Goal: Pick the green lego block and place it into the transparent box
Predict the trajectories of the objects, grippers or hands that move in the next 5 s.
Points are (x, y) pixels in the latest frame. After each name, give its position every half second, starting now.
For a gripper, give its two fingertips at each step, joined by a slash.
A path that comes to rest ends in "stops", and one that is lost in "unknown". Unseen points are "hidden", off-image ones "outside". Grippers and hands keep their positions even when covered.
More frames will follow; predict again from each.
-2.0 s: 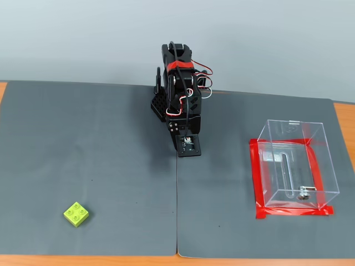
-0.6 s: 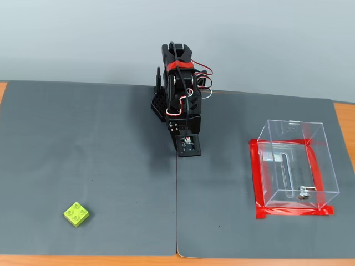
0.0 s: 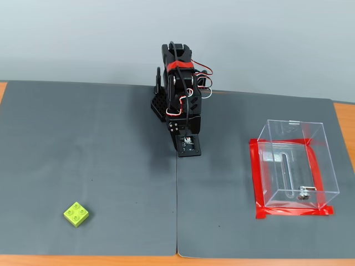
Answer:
gripper: (183, 156)/(183, 156) (183, 156)/(183, 156) (183, 156)/(182, 156) (182, 157)/(181, 157) (146, 166)/(146, 165) (119, 184)/(119, 184) (89, 195)/(89, 195) (73, 202)/(67, 198) (80, 212)/(60, 201) (80, 217)/(61, 206) (81, 221)/(61, 210)

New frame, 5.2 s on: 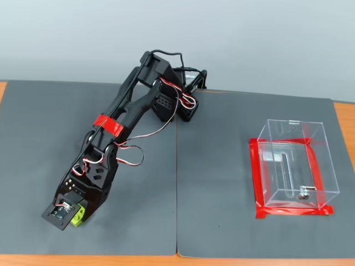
green lego block: (75, 214) (76, 215) (77, 215) (77, 215) (77, 216) (74, 213) (98, 207) (128, 199) (236, 200) (307, 166) (316, 147)
gripper: (79, 223)/(59, 212) (82, 223)/(62, 212) (82, 223)/(63, 213) (82, 223)/(63, 213) (82, 223)/(72, 217) (81, 222)/(71, 217) (86, 203)/(75, 198) (137, 203)/(124, 200) (240, 200)/(229, 203) (311, 163)/(305, 170) (320, 143)/(317, 151)

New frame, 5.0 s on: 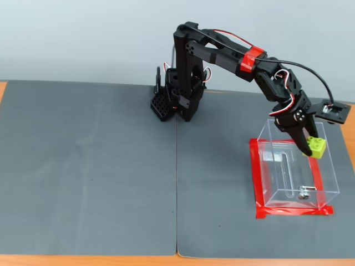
green lego block: (316, 147) (311, 146) (293, 174) (297, 182) stops
gripper: (320, 143)/(317, 151) (315, 142)/(312, 149) (315, 142)/(311, 153) (315, 142)/(312, 150) (308, 148)/(308, 148) (226, 163)/(226, 163) (199, 155)/(198, 155) (184, 163)/(184, 163) (191, 171)/(191, 171) (187, 164)/(187, 164) (185, 157)/(185, 157)

